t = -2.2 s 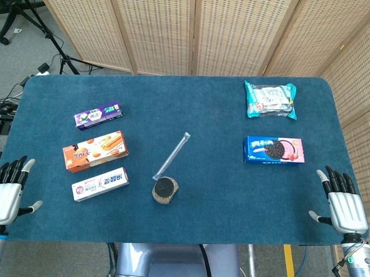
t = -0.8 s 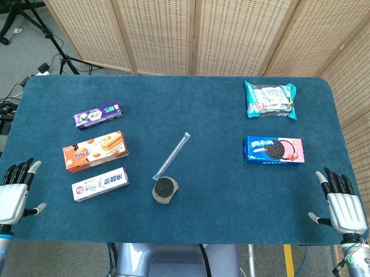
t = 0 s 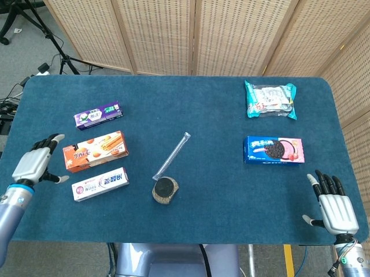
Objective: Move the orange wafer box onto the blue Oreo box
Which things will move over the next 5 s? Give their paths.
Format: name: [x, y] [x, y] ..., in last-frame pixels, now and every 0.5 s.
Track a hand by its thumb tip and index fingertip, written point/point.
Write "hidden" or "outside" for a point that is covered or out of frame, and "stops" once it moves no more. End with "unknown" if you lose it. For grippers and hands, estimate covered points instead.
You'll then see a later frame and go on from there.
orange wafer box: [95, 151] [95, 151] [95, 151] [95, 151] [95, 151] [96, 149] [100, 142] [112, 135] [144, 131] [178, 138] [197, 142]
left robot hand: [68, 177]/[63, 136] [84, 177]/[87, 139] [79, 177]/[85, 141] [76, 171]/[83, 135] [81, 169]/[88, 135] [86, 165]/[92, 135] [89, 159]/[93, 130] [100, 153]/[102, 124] [130, 150]/[134, 119] [163, 156]/[167, 125] [182, 157]/[188, 128]

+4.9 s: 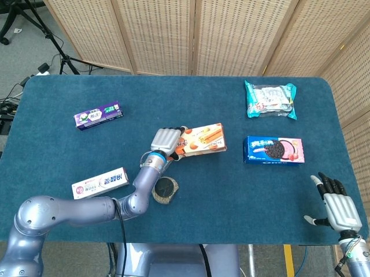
orange wafer box: [195, 141] [204, 145] [203, 148] [202, 145] stops
clear wrapped straw: [172, 156] hidden [166, 152] stops
left robot hand: [181, 157]/[186, 128] [189, 160]/[195, 131] [187, 161]/[197, 133] [177, 160]/[187, 124] [141, 151]/[152, 111] [88, 180]/[96, 138] [65, 209]/[67, 167] [59, 214]/[58, 171] [61, 215]/[60, 172] [62, 215]/[60, 173] [65, 216]/[63, 174]
right robot hand: [305, 217]/[312, 177] [307, 216]/[315, 175] [307, 215]/[314, 175] [305, 216]/[313, 176] [303, 217]/[309, 176] [302, 217]/[307, 177] [297, 216]/[300, 175] [261, 191]/[255, 151] [229, 176]/[224, 142] [218, 165]/[212, 132] [212, 166]/[206, 131]

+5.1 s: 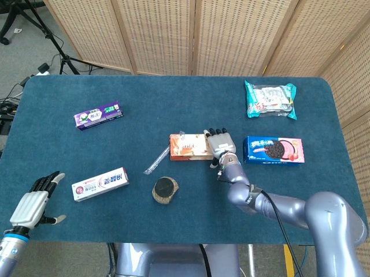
orange wafer box: [199, 147] [200, 146] [206, 146] [213, 138] [237, 134] [268, 136] [281, 143] [285, 148] stops
left robot hand: [65, 216]/[64, 174] [66, 217]/[65, 175] [67, 217]/[65, 175] [66, 216]/[65, 174] [67, 217]/[65, 175] [68, 218]/[68, 176] [69, 218]/[69, 177] [69, 217]/[68, 176] [66, 215]/[64, 173] [63, 213]/[60, 171] [57, 212]/[54, 171]
right robot hand: [211, 166]/[205, 132] [212, 157]/[207, 126] [218, 155]/[212, 127] [226, 149]/[220, 118] [250, 146]/[245, 114] [282, 147]/[278, 117] [296, 154]/[293, 124] [301, 158]/[297, 124] [299, 158]/[295, 119] [296, 170]/[290, 128] [307, 215]/[306, 172]

